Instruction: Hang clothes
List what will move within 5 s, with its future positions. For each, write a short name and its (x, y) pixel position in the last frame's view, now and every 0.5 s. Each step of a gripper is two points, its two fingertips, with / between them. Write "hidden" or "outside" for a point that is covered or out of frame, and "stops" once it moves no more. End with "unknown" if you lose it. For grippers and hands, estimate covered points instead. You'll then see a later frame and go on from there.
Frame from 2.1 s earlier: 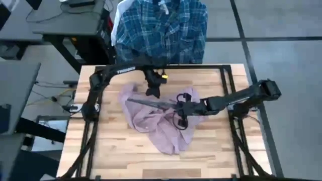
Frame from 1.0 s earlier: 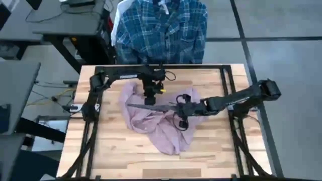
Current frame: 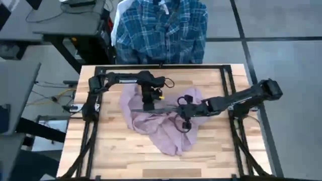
pink shirt: (163, 119) (170, 120) (180, 122) (181, 121) (181, 121) (181, 121) (181, 121) (181, 121) (182, 121) (183, 121) (181, 120)
gray clothes hanger: (165, 111) (173, 110) (179, 110) (180, 107) (181, 104) (181, 103) (181, 103) (182, 104) (182, 112) (178, 111) (175, 103)
robot's left gripper: (149, 111)/(149, 111) (144, 100)/(144, 100) (146, 100)/(146, 100) (146, 99)/(146, 99) (152, 121)/(155, 123) (153, 118)/(156, 120) (150, 112)/(153, 114) (147, 117)/(148, 117) (143, 108)/(143, 108) (158, 91)/(158, 91) (171, 83)/(171, 83)
robot's right gripper: (176, 113)/(176, 112) (186, 113)/(186, 113) (191, 111)/(191, 111) (193, 110)/(193, 110) (192, 108)/(192, 107) (192, 108)/(192, 107) (192, 108)/(192, 107) (193, 109)/(193, 108) (196, 115)/(196, 115) (190, 116)/(190, 116) (180, 116)/(180, 116)

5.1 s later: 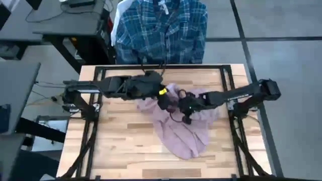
pink shirt: (180, 120) (179, 107) (174, 99) (172, 100) (171, 102) (169, 102) (168, 102) (163, 98) (160, 94) (159, 93) (157, 93)
gray clothes hanger: (175, 102) (175, 85) (170, 78) (171, 83) (171, 88) (172, 88) (173, 87) (171, 78) (164, 72) (161, 71) (160, 72)
robot's left gripper: (171, 87)/(171, 87) (162, 103)/(162, 103) (167, 109)/(169, 112) (157, 80)/(159, 85) (160, 81)/(160, 87) (167, 84)/(167, 91) (167, 86)/(167, 87) (159, 77)/(159, 78) (151, 72)/(151, 73) (147, 72)/(148, 73) (148, 72)/(148, 73)
robot's right gripper: (179, 111)/(180, 111) (184, 88)/(184, 88) (182, 83)/(183, 82) (182, 85)/(183, 84) (180, 93)/(180, 92) (179, 96)/(179, 95) (180, 93)/(180, 92) (196, 84)/(197, 78) (198, 77)/(200, 70) (204, 79)/(206, 72) (197, 85)/(198, 80)

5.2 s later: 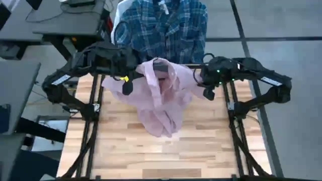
pink shirt: (157, 93) (153, 89) (151, 85) (150, 85) (147, 85) (145, 86) (145, 85) (144, 85) (148, 88) (148, 87) (150, 85)
gray clothes hanger: (159, 72) (150, 65) (146, 61) (145, 61) (144, 63) (143, 65) (141, 62) (141, 62) (145, 67) (145, 66) (147, 62)
robot's left gripper: (148, 72)/(148, 73) (137, 64)/(137, 65) (136, 62)/(137, 63) (136, 62)/(137, 63) (137, 65)/(137, 67) (135, 66)/(135, 67) (134, 64)/(134, 65) (135, 65)/(135, 66) (139, 69)/(139, 70) (139, 69)/(139, 70) (136, 61)/(137, 64)
robot's right gripper: (198, 85)/(198, 85) (202, 94)/(202, 94) (204, 93)/(204, 93) (202, 88)/(204, 83) (192, 77)/(196, 69) (188, 84)/(189, 77) (198, 89)/(198, 89) (205, 78)/(207, 74) (192, 75)/(192, 66) (185, 78)/(185, 71) (186, 72)/(186, 71)

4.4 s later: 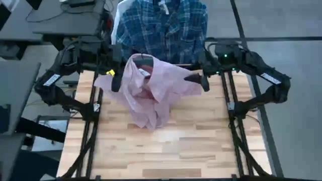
pink shirt: (148, 88) (148, 85) (160, 85) (170, 85) (166, 68) (172, 49) (174, 43) stops
gray clothes hanger: (145, 67) (145, 62) (152, 63) (157, 64) (158, 30) (165, 13) (170, 5) (168, 5) (167, 9) stops
robot's left gripper: (139, 69)/(139, 70) (138, 63)/(138, 66) (129, 53)/(132, 59) (130, 64)/(132, 70) (127, 63)/(129, 67) (124, 57)/(126, 62) (124, 57)/(126, 63) (124, 57)/(126, 62) (124, 58)/(126, 63) (121, 59)/(124, 63) (136, 79)/(138, 84)
robot's right gripper: (185, 79)/(185, 71) (186, 74)/(186, 73) (190, 64)/(190, 63) (193, 61)/(193, 61) (197, 37)/(198, 36) (199, 20)/(199, 19) (208, 10)/(208, 10) (201, 11)/(201, 10) (203, 22)/(207, 19) (220, 46)/(225, 43) (214, 64)/(218, 60)

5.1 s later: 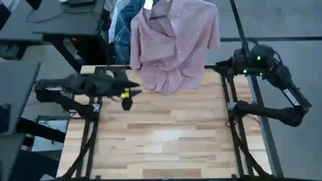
pink shirt: (174, 41) (174, 41) (175, 41) (175, 41) (175, 41) (174, 41) (171, 43) (168, 44) (168, 43) (169, 42) (166, 53)
gray clothes hanger: (170, 9) (170, 9) (170, 9) (170, 9) (170, 9) (169, 9) (165, 10) (162, 10) (162, 7) (163, 3) (156, 22)
robot's left gripper: (141, 85)/(142, 89) (137, 93)/(137, 98) (134, 93)/(134, 99) (134, 91)/(134, 97) (129, 68)/(131, 73) (129, 60)/(132, 65) stops
robot's right gripper: (212, 68)/(214, 64) (184, 77)/(185, 74) (161, 87)/(163, 84) (157, 81)/(157, 80) (192, 15)/(197, 10) (210, 4)/outside (204, 11)/(207, 5) (194, 24)/(196, 19) (190, 23)/(191, 20) (195, 14)/(195, 13) (199, 17)/(200, 17)

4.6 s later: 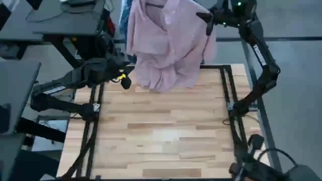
pink shirt: (169, 41) (165, 56) (161, 71) (158, 84) (158, 87) (156, 88) (155, 86) (152, 89) (146, 98) (141, 106) (145, 108)
gray clothes hanger: (163, 2) (155, 27) (146, 51) (139, 72) (140, 75) (139, 76) (141, 71) (136, 69) (120, 56) (111, 50) (123, 68)
robot's left gripper: (131, 62)/(134, 66) (130, 60)/(133, 65) (127, 58)/(129, 65) (123, 65)/(125, 73) (138, 66)/(140, 74) (140, 71)/(140, 72) (139, 69)/(139, 69) (134, 70)/(134, 70) (112, 68)/(112, 68) (115, 49)/(115, 49) (129, 71)/(129, 71)
robot's right gripper: (197, 12)/(198, 11) (199, 20)/(200, 19) (193, 50)/(194, 49) (177, 74)/(178, 73) (180, 77)/(180, 76) (184, 80)/(184, 77) (194, 76)/(195, 73) (194, 76)/(194, 76) (205, 83)/(205, 83) (176, 97)/(176, 97) (171, 102)/(171, 102)

